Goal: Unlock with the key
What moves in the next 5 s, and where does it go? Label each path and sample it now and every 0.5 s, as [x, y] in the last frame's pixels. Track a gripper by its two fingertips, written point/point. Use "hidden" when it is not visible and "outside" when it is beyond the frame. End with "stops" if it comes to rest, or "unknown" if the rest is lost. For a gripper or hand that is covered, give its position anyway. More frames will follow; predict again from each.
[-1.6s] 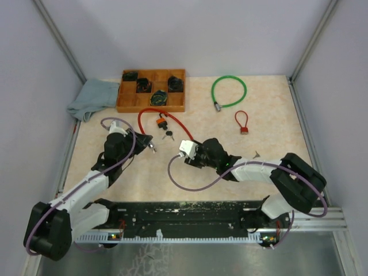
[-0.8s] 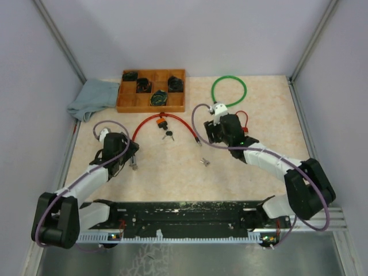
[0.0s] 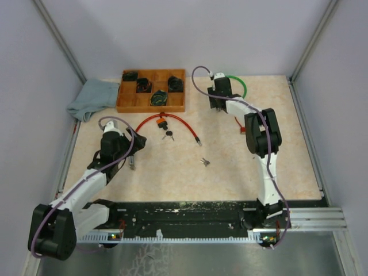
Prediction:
green cable lock: [229, 93] [228, 101] [215, 110] [186, 127] [172, 143] [172, 146] stops
robot's left gripper: [131, 145]/[145, 138] [135, 144]/[149, 138] [143, 145]/[155, 139] [152, 153]/[160, 146] [154, 164]/[161, 155] [154, 167]/[162, 157] [157, 163]/[166, 155] [159, 163]/[169, 155] [160, 164]/[170, 157] [162, 164]/[172, 157] [168, 161]/[177, 154]
robot's right gripper: [212, 104]/[220, 102] [213, 106]/[214, 106] [207, 119]/[209, 118] [177, 146]/[179, 145] [167, 159]/[169, 158] [170, 169]/[173, 165] [190, 163]/[197, 158] [204, 168]/[211, 165] [205, 166]/[211, 162] [206, 163]/[208, 162] [200, 161]/[202, 159]

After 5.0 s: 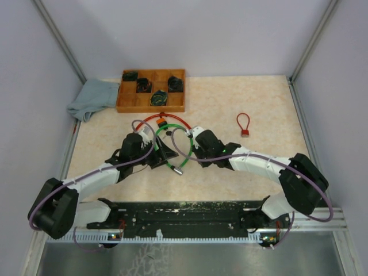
robot's left gripper: [168, 161]/[178, 154] [179, 157]/[186, 151] [186, 156]/[188, 154] [189, 150]/[189, 150] [191, 144]/[191, 144] [189, 152]/[189, 152] [189, 148]/[189, 148] [190, 149]/[190, 149] [191, 149]/[191, 150] [181, 144]/[188, 145] [168, 164]/[179, 160]
robot's right gripper: [199, 161]/[201, 159] [190, 159]/[192, 158] [188, 160]/[190, 159] [188, 160]/[192, 157] [194, 155]/[199, 150] [194, 154]/[196, 150] [192, 155]/[192, 152] [191, 154]/[191, 153] [190, 154]/[190, 154] [194, 154]/[194, 154] [197, 158]/[197, 158]

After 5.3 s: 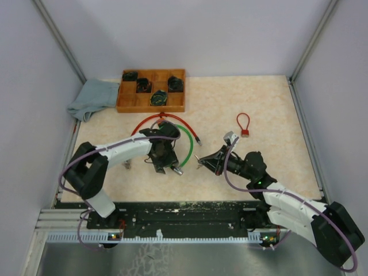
green cable lock: [174, 148] [174, 148] [174, 149] [175, 150] [183, 151] [182, 146] [182, 140] stops
silver keys on a ring: [198, 162] [198, 163] [198, 164] [198, 164] [196, 165] [191, 169] [185, 173] stops
robot's left gripper: [165, 172]/[176, 167] [169, 170]/[179, 166] [165, 172]/[175, 166] [167, 173]/[175, 169] [171, 172]/[172, 171] [169, 160]/[171, 159] [174, 158]/[175, 157] stops
robot's right gripper: [199, 159]/[199, 159] [199, 160]/[199, 159] [198, 161]/[198, 161] [198, 161]/[198, 161] [198, 162]/[198, 162] [188, 171]/[188, 171] stops

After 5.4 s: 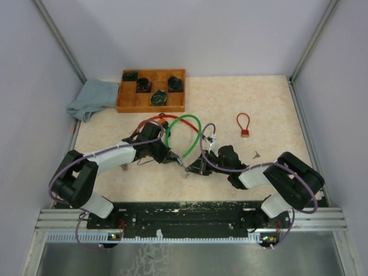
green cable lock: [183, 139] [183, 139] [183, 140] [183, 140] [183, 140] [182, 141] [179, 140] [175, 140] stops
silver keys on a ring: [186, 172] [186, 172] [186, 172] [185, 172] [184, 172] [184, 171] [183, 171] [182, 167] [181, 165] stops
robot's left gripper: [176, 159]/[177, 157] [176, 159]/[178, 157] [176, 159]/[178, 157] [176, 159]/[178, 157] [176, 160]/[178, 158] [178, 162]/[179, 161] [175, 162]/[176, 160] [171, 169]/[177, 158] [169, 164]/[174, 153] [176, 158]/[177, 156] [174, 159]/[175, 156]
robot's right gripper: [186, 169]/[186, 169] [185, 169]/[186, 169] [185, 169]/[185, 169] [184, 169]/[184, 169] [185, 168]/[185, 168] [184, 169]/[184, 169] [182, 167]/[183, 167] [182, 161]/[183, 161] [181, 161]/[182, 161] [181, 162]/[181, 162] [179, 160]/[183, 159]

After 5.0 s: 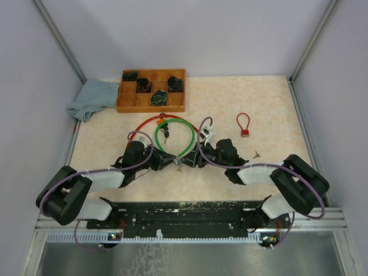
robot's left gripper: [174, 159]/[175, 156] [172, 158]/[174, 155] [171, 159]/[173, 156] [171, 159]/[173, 156] [172, 158]/[173, 155] [170, 158]/[171, 155] [171, 159]/[172, 157] [171, 160]/[172, 157] [171, 161]/[172, 159] [165, 159]/[167, 157] [152, 159]/[154, 157]
robot's right gripper: [179, 160]/[183, 159] [183, 170]/[187, 162] [181, 170]/[182, 162] [177, 167]/[177, 163] [177, 164]/[177, 163] [174, 165]/[174, 165] [173, 167]/[178, 164] [186, 169]/[191, 157] [181, 165]/[182, 155] [180, 158]/[180, 158] [188, 154]/[188, 153]

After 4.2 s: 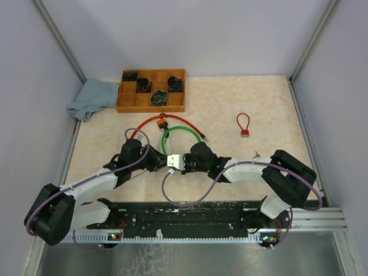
green cable lock: [181, 145] [177, 140] [172, 135] [164, 131] [159, 133] stops
silver keys on a ring: hidden hidden hidden [137, 159] [136, 167] stops
small red loop padlock: [243, 125] [243, 125] [243, 125] [243, 125] [243, 125] hidden hidden hidden [224, 131] [194, 146] [177, 160]
robot's left gripper: [170, 162]/[172, 159] [160, 155]/[162, 153] [144, 157]/[147, 155] [132, 149]/[134, 147] [123, 156]/[131, 147] [121, 151]/[135, 140] [130, 148]/[146, 141] [132, 147]/[148, 141] [134, 147]/[150, 142] [135, 147]/[150, 142] [131, 150]/[146, 143]
robot's right gripper: [180, 161]/[180, 159] [185, 157]/[185, 156] [189, 148]/[189, 147] [192, 139]/[192, 133] [201, 136]/[207, 124] [225, 127]/[238, 124] [237, 131]/[250, 131] [240, 134]/[245, 134] [225, 137]/[231, 136] [196, 160]/[202, 158] [178, 170]/[183, 167]

